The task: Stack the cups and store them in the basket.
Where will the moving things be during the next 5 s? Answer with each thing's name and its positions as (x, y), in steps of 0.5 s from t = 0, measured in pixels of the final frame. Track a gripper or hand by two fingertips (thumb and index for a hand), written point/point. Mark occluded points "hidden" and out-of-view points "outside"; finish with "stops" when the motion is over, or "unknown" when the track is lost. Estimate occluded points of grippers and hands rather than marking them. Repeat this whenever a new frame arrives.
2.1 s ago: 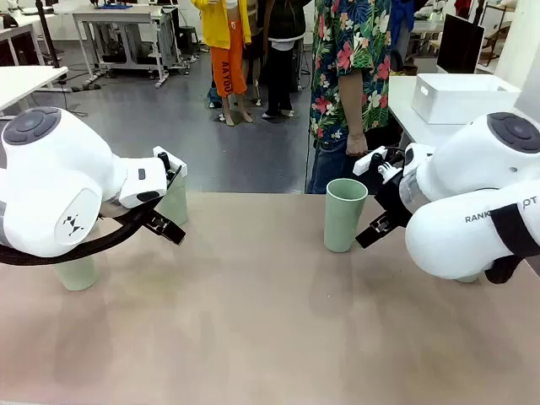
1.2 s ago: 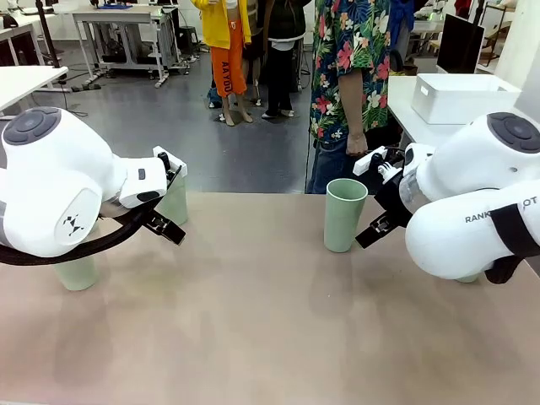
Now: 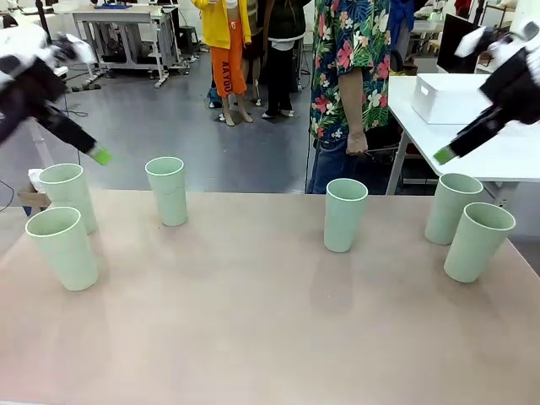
hand on the left: outside outside outside outside outside outside outside outside outside (297, 167)/(291, 167) (263, 179)/(256, 179)
robot's left gripper: (102, 160)/(85, 144) (12, 150)/(16, 132) outside outside stops
robot's right gripper: (463, 140)/(441, 159) (521, 133)/(514, 152) outside outside stops

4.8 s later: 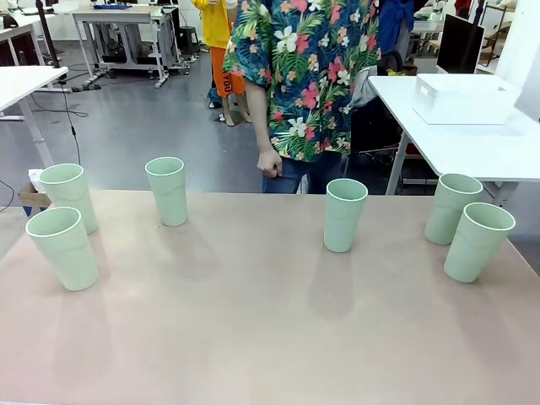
hand on the left: (280, 175)/(274, 175) (236, 186)/(229, 186) (221, 182)/(213, 182) (224, 183)/(218, 182) (220, 184)/(213, 183) (227, 189)/(219, 188) (220, 184)/(213, 183) (226, 182)/(219, 182) (230, 182)/(223, 181) stops
hand on the right: outside (327, 161)/(332, 158) (315, 173)/(319, 171) (314, 181)/(318, 179) (313, 176)/(317, 174) (313, 169)/(317, 167) (315, 172)/(319, 170) (317, 184)/(322, 183) stops
robot's left gripper: outside outside outside outside outside outside outside outside outside/(5, 124) outside/(4, 123) outside
robot's right gripper: outside outside outside outside outside outside outside outside (536, 130)/outside outside (536, 199)/outside

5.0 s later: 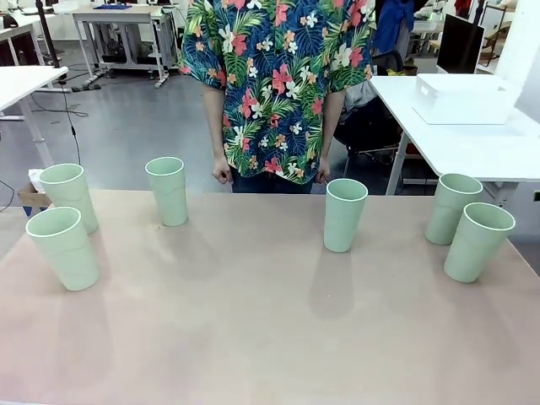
robot's left gripper: outside outside/(6, 149) outside/(9, 149) (17, 182)/(34, 170) (19, 189)/(38, 177) (16, 196)/(40, 182) (19, 203)/(44, 187) (22, 209)/(48, 191) (25, 214)/(52, 195) (29, 212)/(54, 192) (47, 213)/(68, 193)
robot's right gripper: (536, 199)/outside (525, 220)/outside (527, 218)/outside (516, 228)/(538, 250) (507, 235)/(530, 257) (504, 235)/(526, 256) (496, 233)/(516, 255) (491, 232)/(508, 255) (483, 233)/(497, 255) (482, 236)/(494, 258) (481, 237)/(492, 259)

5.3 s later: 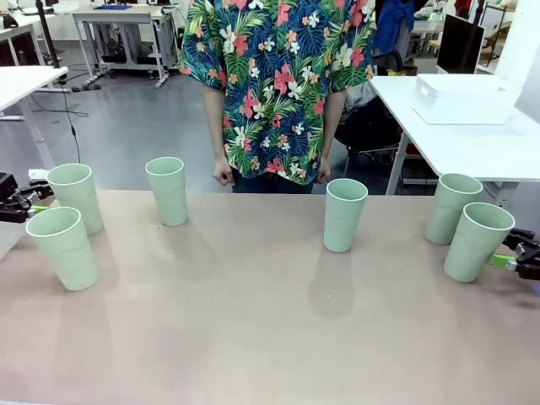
light green cup: (77, 198) (80, 197) (83, 197) (83, 197) (84, 197) (85, 197) stops
robot's left gripper: (53, 212)/(72, 191) (63, 210)/(79, 188) (71, 208)/(85, 187) (76, 209)/(91, 188) (79, 207)/(93, 187) (81, 206)/(96, 187) (85, 205)/(99, 186) (86, 205)/(100, 186) (88, 206)/(103, 188) (94, 205)/(106, 190) (97, 202)/(106, 191)
robot's right gripper: (480, 238)/(491, 259) (480, 237)/(488, 257) (479, 236)/(486, 256) (478, 238)/(484, 257) (473, 237)/(479, 257) (466, 236)/(473, 256) (463, 236)/(470, 256) (460, 237)/(466, 257) (458, 239)/(464, 258) (453, 240)/(459, 257) (451, 241)/(455, 254)

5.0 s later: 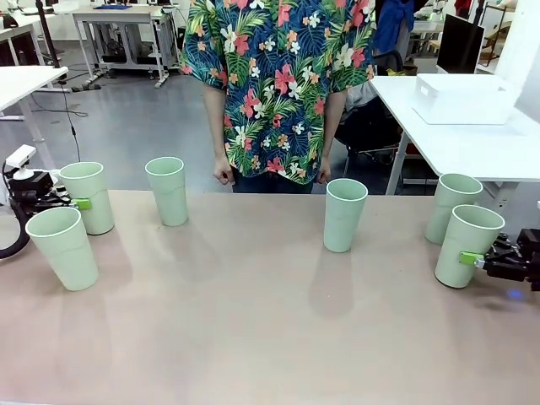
light green cup: (89, 197) (89, 197) (89, 197) (82, 179) (71, 147) (79, 145) (92, 152) stops
light green cup: (468, 246) (468, 246) (468, 246) (477, 225) (487, 188) (472, 172) (452, 162) stops
hand on the left: (233, 183)/(225, 182) (233, 183)/(225, 182) (233, 182)/(225, 182) (232, 182)/(225, 182) (232, 182)/(224, 181) (232, 182)/(224, 182) (232, 182)/(224, 182) (233, 183)/(226, 183) (235, 184)/(227, 184) (235, 185)/(227, 184) (218, 181)/(210, 181)
hand on the right: (317, 183)/(322, 182) (316, 182)/(321, 181) (316, 182)/(321, 181) (316, 182)/(321, 181) (316, 181)/(321, 181) (316, 181)/(321, 181) (316, 181)/(321, 181) (318, 183)/(323, 182) (319, 184)/(324, 183) (319, 185)/(324, 184) (330, 182)/(336, 182)
robot's left gripper: (97, 202)/(106, 191) (93, 205)/(106, 189) (93, 205)/(106, 189) (88, 189)/(101, 174) (75, 153)/(89, 137) (87, 141)/(101, 123) (100, 161)/(114, 141) (99, 166)/(114, 145) stops
robot's right gripper: (451, 241)/(455, 254) (452, 240)/(459, 257) (452, 240)/(459, 257) (459, 223)/(466, 239) (476, 180)/(480, 196) (448, 160)/(450, 176) (435, 158)/(437, 174) stops

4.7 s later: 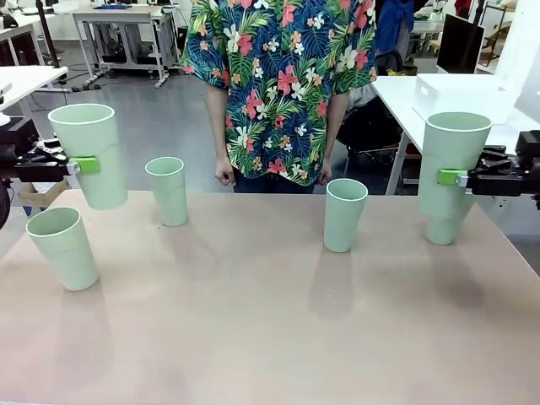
light green cup: (168, 191) (168, 191) (168, 191) (168, 191) (157, 150) (126, 66) (91, 42) (74, 56) (79, 104) (81, 123) (81, 123)
light green cup: (451, 208) (451, 208) (451, 208) (451, 208) (462, 169) (480, 86) (488, 60) (474, 78) (462, 117) (459, 133) (459, 133)
hand on the left: (235, 185)/(227, 184) (208, 178)/(198, 180) (183, 143)/(127, 140) (189, 164)/(135, 153) (173, 120)/(122, 105) (154, 40)/(91, 15) (123, 15)/(55, 4) (106, 20)/(32, 15) (112, 72)/(35, 45) (122, 122)/(75, 81) (110, 183)/(56, 166)
hand on the right: (319, 185)/(324, 184) (337, 180)/(344, 181) (416, 159)/(451, 160) (432, 178)/(476, 173) (438, 139)/(492, 127) (451, 54)/(515, 38) (459, 22)/(528, 11) (443, 34)/(522, 8) (431, 77)/(512, 44) (398, 120)/(445, 98) (342, 171)/(388, 162)

